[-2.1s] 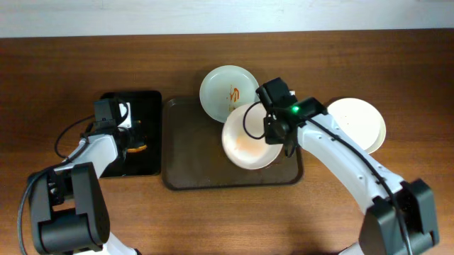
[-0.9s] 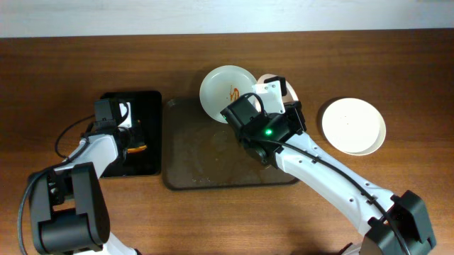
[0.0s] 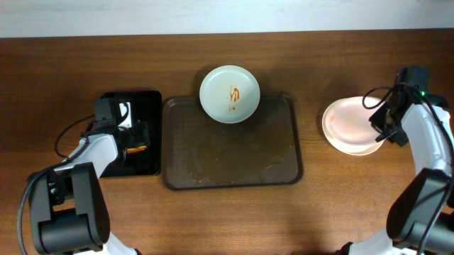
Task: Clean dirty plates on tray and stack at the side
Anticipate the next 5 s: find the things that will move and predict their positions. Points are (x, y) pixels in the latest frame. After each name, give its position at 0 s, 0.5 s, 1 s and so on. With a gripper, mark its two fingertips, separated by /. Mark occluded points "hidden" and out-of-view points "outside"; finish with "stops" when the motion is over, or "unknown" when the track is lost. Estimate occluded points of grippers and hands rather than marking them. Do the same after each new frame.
pale green plate: (229, 94) (229, 94) (229, 94) (229, 94) (229, 94) (229, 94) (229, 94) (229, 94) (229, 94) (229, 96) (226, 108)
green and orange sponge: (136, 138) (136, 138) (139, 128) (139, 127) (135, 123) (137, 120) (138, 124) (137, 132) stops
robot's left gripper: (120, 136)/(144, 131) (118, 133)/(144, 128) (130, 122)/(144, 121) (132, 132)/(148, 132) (126, 118)/(139, 117) (121, 113)/(146, 112) (139, 118)/(139, 118) (121, 123)/(147, 122) (127, 126)/(146, 125) stops
robot's right gripper: (384, 131)/(388, 134) (339, 124)/(357, 134) (313, 124)/(332, 131) (313, 125)/(332, 131) (313, 125)/(332, 132) (313, 126)/(332, 132) (314, 127)/(332, 134) (313, 128)/(333, 135) (278, 111)/(302, 112) (263, 85)/(285, 88) (247, 102)/(258, 105)

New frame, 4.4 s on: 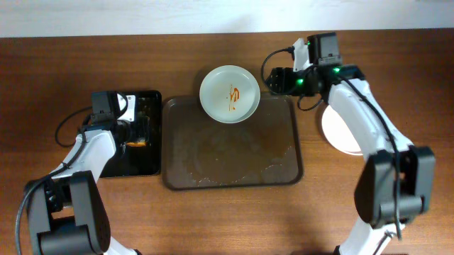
pale green plate: (229, 94) (227, 105) (224, 117) (219, 134) (218, 137) (218, 137) (218, 137) (217, 132) (216, 127) stops
robot's left gripper: (127, 127)/(146, 125) (127, 127)/(146, 125) (126, 127)/(147, 125) (126, 127)/(147, 125) (126, 127)/(147, 125) (126, 127)/(147, 125) (126, 127)/(147, 125) (126, 127)/(147, 125) (125, 126)/(149, 125) (129, 124)/(151, 122) (126, 116)/(143, 115)
robot's right gripper: (267, 83)/(290, 84) (250, 98)/(264, 102) (252, 123)/(252, 123) (247, 141)/(249, 141) (240, 125)/(250, 126) (241, 119)/(253, 118) (239, 122)/(250, 121) (242, 125)/(244, 125) (244, 129)/(245, 129) stops

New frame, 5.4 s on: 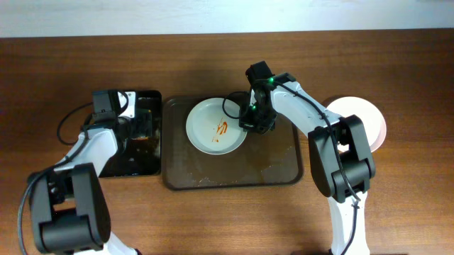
green and orange sponge: (140, 126) (140, 125) (135, 117) (129, 98) (126, 86) (129, 89) (155, 105) (208, 122) (220, 126) (221, 128) (213, 129)
robot's left gripper: (124, 121)/(149, 119) (136, 119)/(140, 119) (134, 112)/(134, 112) (126, 94)/(126, 94) (121, 80)/(121, 80) (120, 78)/(120, 78) (146, 114)/(146, 114) (203, 113)/(203, 113) (219, 119)/(219, 119) (224, 123)/(224, 123) (202, 124)/(202, 124)

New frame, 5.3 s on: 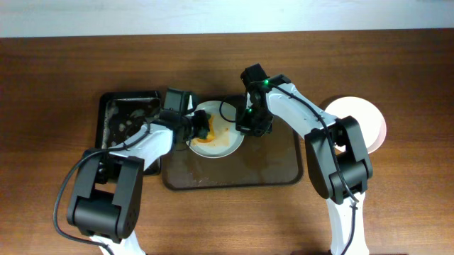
pale green plate: (215, 129) (215, 129) (215, 129) (216, 129) (218, 130) (237, 121) (242, 105) (253, 113) hidden hidden (323, 91)
green and orange sponge: (205, 128) (224, 129) (225, 129) (208, 125) (189, 119) (140, 127) (132, 127) (132, 127) (132, 127) (132, 127) (132, 122)
robot's left gripper: (206, 122)/(206, 122) (227, 119)/(227, 119) (229, 124)/(229, 124) (209, 125)/(209, 125) (183, 105)/(183, 105) (134, 116)/(134, 116) (124, 118)/(124, 118) (124, 118)/(124, 118) (124, 118)/(124, 118) (124, 118)/(124, 118) (124, 111)/(124, 111)
robot's right gripper: (242, 135)/(242, 135) (242, 135)/(242, 135) (242, 135)/(242, 135) (242, 135)/(242, 135) (243, 134)/(243, 134) (266, 119)/(267, 119) (273, 102)/(273, 102) (282, 104)/(282, 104) (271, 94)/(271, 94) (276, 92)/(276, 92) (351, 101)/(351, 101)

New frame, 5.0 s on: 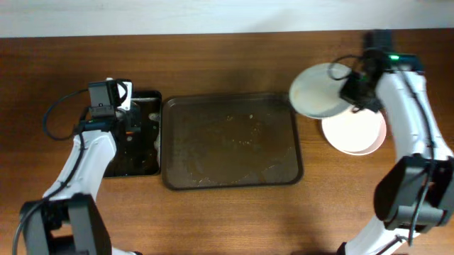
pale green plate: (323, 91) (346, 109) (352, 125) stops
robot's left gripper: (124, 111)/(124, 111) (128, 109)/(128, 109) (117, 107)/(139, 110) (110, 112)/(144, 109) (113, 141)/(148, 134) (97, 142)/(139, 139) stops
robot's right gripper: (354, 102)/(354, 102) (380, 135)/(380, 135) (367, 132)/(381, 143) (300, 114)/(331, 117) (303, 128)/(337, 129) (323, 135)/(361, 136) (315, 142)/(350, 143) (336, 140)/(376, 141) (322, 157)/(360, 154) stops

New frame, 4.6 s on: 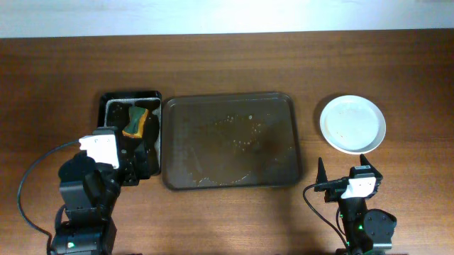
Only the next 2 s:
robot's left gripper: (98, 143)/(140, 140) (98, 143)/(140, 140) (105, 154)/(146, 154) (114, 162)/(153, 161) (114, 162)/(153, 161)

